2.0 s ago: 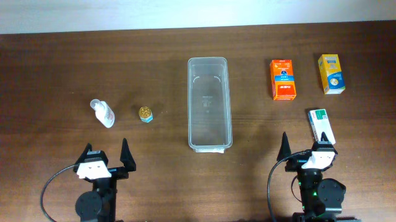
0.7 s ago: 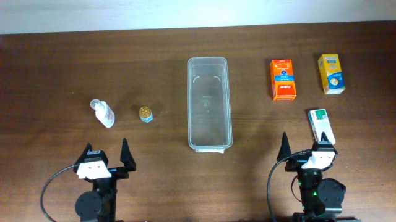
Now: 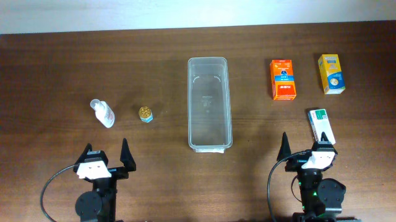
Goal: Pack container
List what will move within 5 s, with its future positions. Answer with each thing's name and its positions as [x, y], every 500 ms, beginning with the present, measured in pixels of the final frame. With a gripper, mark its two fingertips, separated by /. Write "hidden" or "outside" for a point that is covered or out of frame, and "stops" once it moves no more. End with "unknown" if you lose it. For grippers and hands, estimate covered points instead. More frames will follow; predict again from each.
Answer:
robot's right gripper: [285, 134]/[318, 134] [285, 134]/[318, 134] [285, 134]/[318, 134] [287, 130]/[321, 130] [318, 107]/[362, 108] [366, 63]/outside [323, 54]/[353, 59] [289, 64]/[320, 61] [275, 75]/[301, 74] [272, 81]/[297, 82] [273, 76]/[298, 77]

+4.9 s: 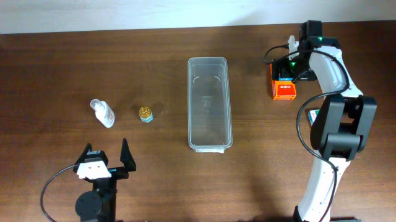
orange box: [283, 80] [283, 80] [283, 80] [283, 80] [283, 79] [283, 71] [263, 65] [231, 67] [215, 81] [208, 84] [208, 87]
robot's right gripper: [273, 77]/[298, 77] [271, 80]/[296, 80] [270, 80]/[294, 80] [268, 82]/[290, 81] [273, 83]/[286, 82] [273, 72]/[286, 73] [255, 58]/[269, 58] [219, 71]/[234, 70] [204, 84]/[220, 84] [197, 85]/[212, 86] [198, 89]/[214, 89]

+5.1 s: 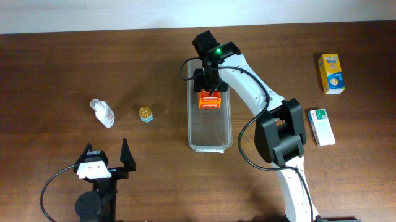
orange box: [209, 88] [207, 87] [205, 89] [204, 93] stops
robot's right gripper: [198, 89]/[213, 89] [195, 86]/[211, 87] [193, 87]/[211, 87] [194, 87]/[211, 87] [199, 88]/[209, 88] [196, 90]/[206, 89] [202, 87]/[215, 87] [198, 53]/[215, 52] [273, 26]/[298, 29] [333, 44]/[368, 50] [356, 33]/[393, 35]

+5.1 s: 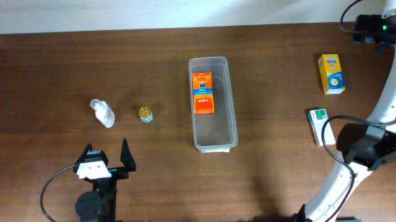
robot's right gripper: [354, 33]/[391, 35] [348, 33]/[382, 34] [328, 59]/[357, 57] [319, 74]/[346, 73] [320, 73]/[346, 73] [318, 77]/[344, 76] [318, 77]/[344, 77] [320, 77]/[342, 77] [322, 77]/[340, 76] [324, 77]/[338, 77] [325, 78]/[336, 78]

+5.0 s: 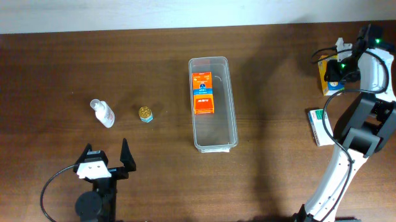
yellow and blue box: [331, 75] [327, 64] [298, 41] [242, 42] [231, 55] [219, 67] [208, 80] [207, 84] [206, 87] [202, 89] [198, 90]
robot's right gripper: [325, 78]/[336, 78] [321, 64]/[333, 66] [290, 45]/[301, 45] [235, 47]/[247, 46] [214, 71]/[227, 70] [206, 79]/[219, 79] [200, 82]/[212, 82] [199, 85]/[211, 85] [197, 91]/[209, 91] [191, 91]/[210, 91] [190, 92]/[212, 90]

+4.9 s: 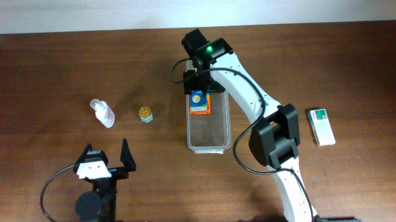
robot's right gripper: [189, 92]/[211, 90] [212, 61]/[241, 58] [289, 62]/[325, 64] [331, 111]/[369, 114] [323, 131]/[352, 129] [316, 130]/[343, 127] [312, 130]/[339, 130] [308, 127]/[335, 125] [308, 127]/[335, 127] [314, 126]/[328, 127] [317, 126]/[328, 127]

